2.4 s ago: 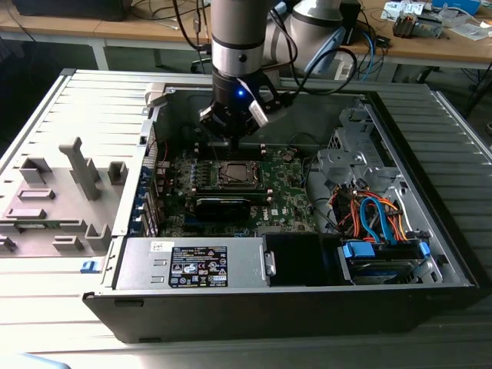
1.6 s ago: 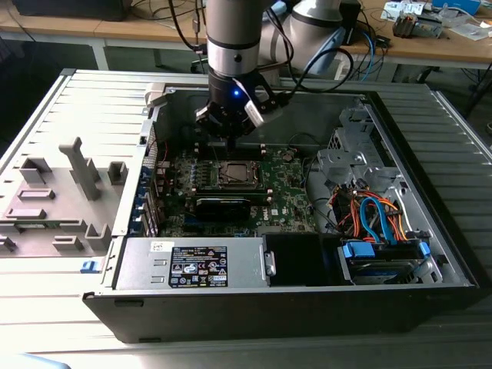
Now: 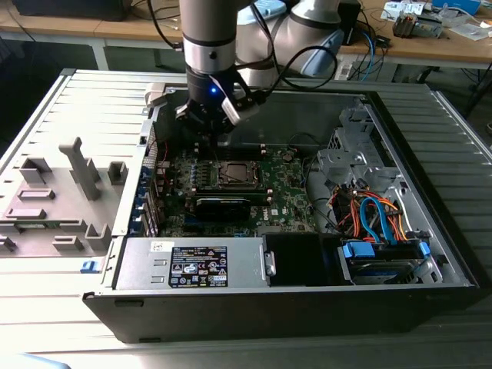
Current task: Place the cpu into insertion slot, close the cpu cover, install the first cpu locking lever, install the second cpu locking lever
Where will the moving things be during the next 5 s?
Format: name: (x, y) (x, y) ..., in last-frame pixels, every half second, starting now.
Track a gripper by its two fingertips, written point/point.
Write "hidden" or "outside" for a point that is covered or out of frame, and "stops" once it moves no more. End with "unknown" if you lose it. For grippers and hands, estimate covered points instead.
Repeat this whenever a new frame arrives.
gripper: (214, 148)/(214, 148) (209, 147)/(209, 147) (207, 145)/(207, 145) (204, 142)/(204, 142) (209, 140)/(209, 140) (210, 140)/(210, 140) (211, 141)/(211, 141) stops

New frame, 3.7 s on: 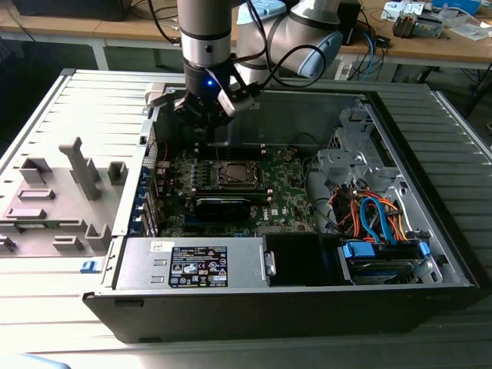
silver wire cpu locking lever: (216, 148) (217, 148) (218, 148) (219, 148) (220, 148) (224, 149) (230, 153) stops

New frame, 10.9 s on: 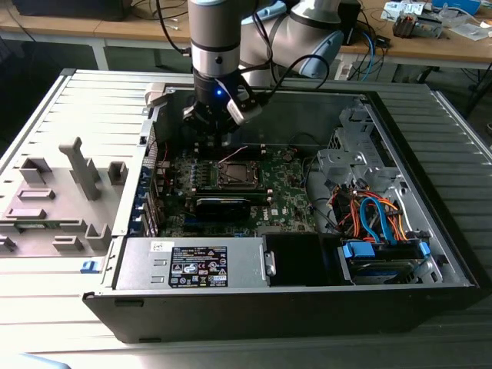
gripper: (218, 148)/(218, 148) (218, 148)/(218, 148) (219, 150)/(218, 150) (220, 152)/(220, 152) (224, 154)/(223, 154) (225, 155)/(225, 155) (227, 156)/(226, 156) (231, 157)/(230, 157) (233, 159)/(233, 159) (235, 160)/(235, 160) (238, 161)/(238, 161)

